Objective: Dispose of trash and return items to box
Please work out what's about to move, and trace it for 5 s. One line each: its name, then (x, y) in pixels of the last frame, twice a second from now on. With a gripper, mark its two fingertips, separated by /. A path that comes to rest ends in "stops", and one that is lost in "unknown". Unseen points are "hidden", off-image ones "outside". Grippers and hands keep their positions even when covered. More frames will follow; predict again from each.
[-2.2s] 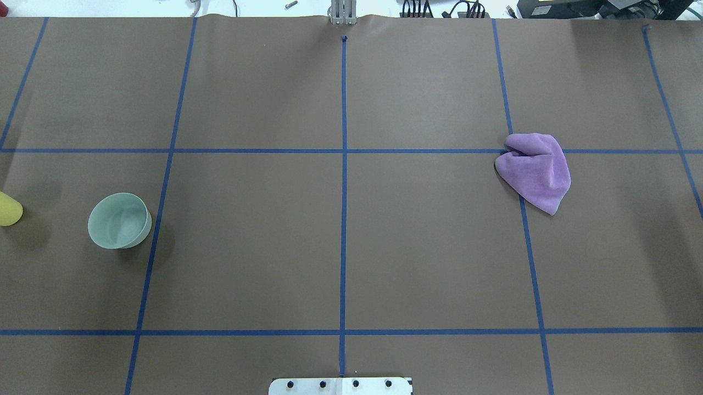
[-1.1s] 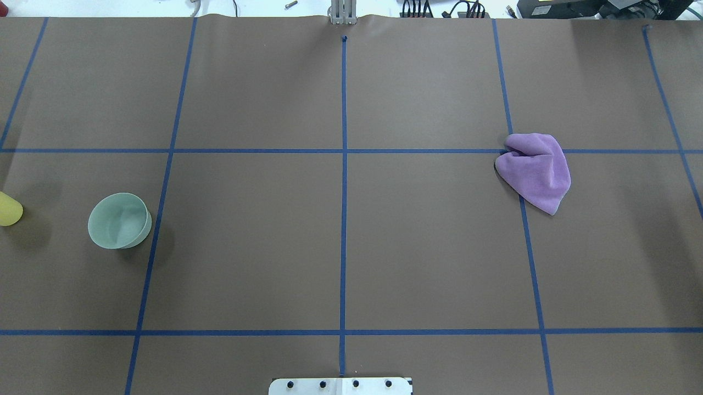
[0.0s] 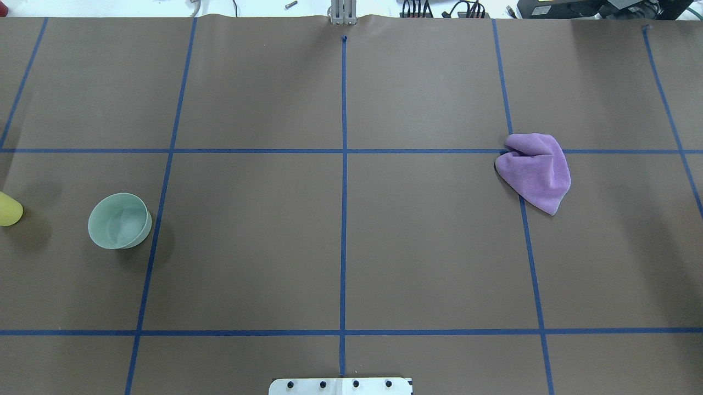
left gripper: outside outside (6, 189)/(4, 196) (16, 198)/(12, 205) (16, 201)/(13, 209) (11, 202)/(8, 210) outside outside outside outside outside

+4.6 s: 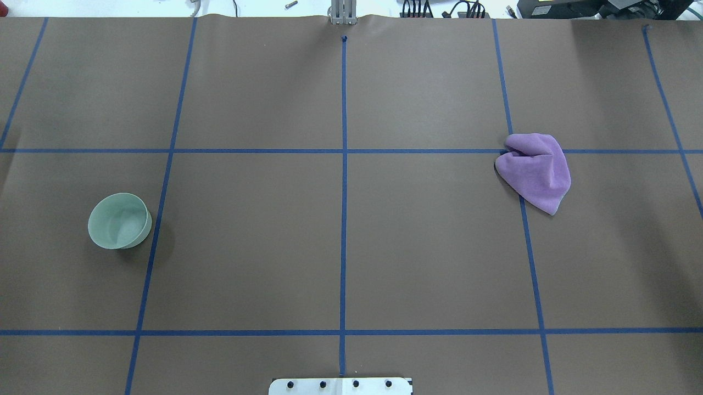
left gripper: outside outside outside outside outside outside (54, 153)/(51, 162) (101, 192)/(97, 201) (123, 204)/(120, 213) (127, 203)/(124, 211) (109, 197)/(105, 204)

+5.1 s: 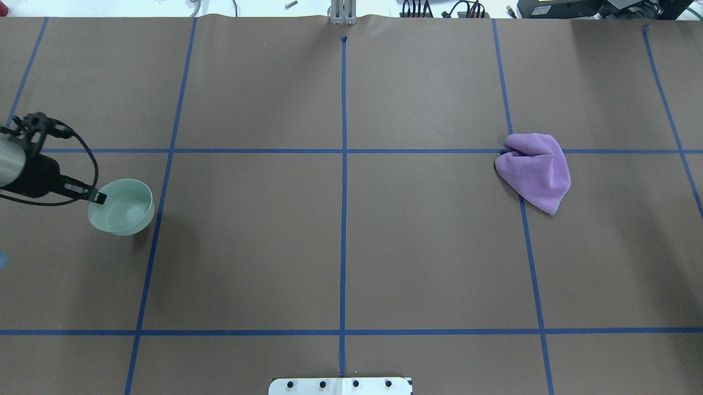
right gripper: outside outside outside (676, 147)/(678, 157) (674, 148)/(676, 158) (663, 142)/(665, 152) (652, 136)/(654, 146) (625, 136)/(627, 146) (584, 139)/(585, 150) (544, 143)/(544, 154) (536, 147)/(536, 155)

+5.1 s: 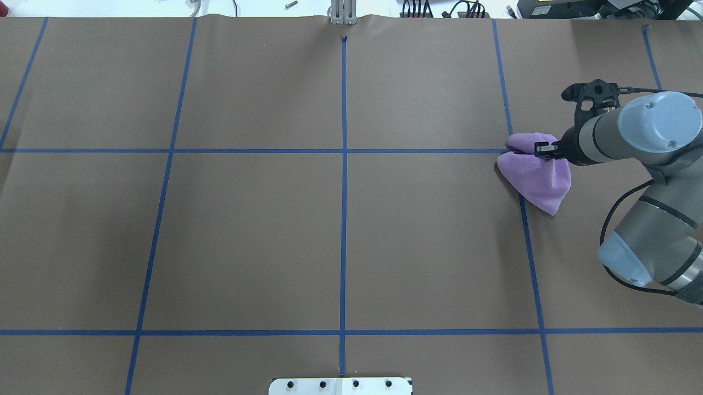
purple cloth: (537, 171) (559, 147) (612, 154) (689, 181) hidden hidden hidden hidden hidden hidden hidden
right gripper: (536, 147)/(536, 155) (569, 121)/(570, 128) (631, 129)/(632, 137) outside outside outside outside outside outside outside outside

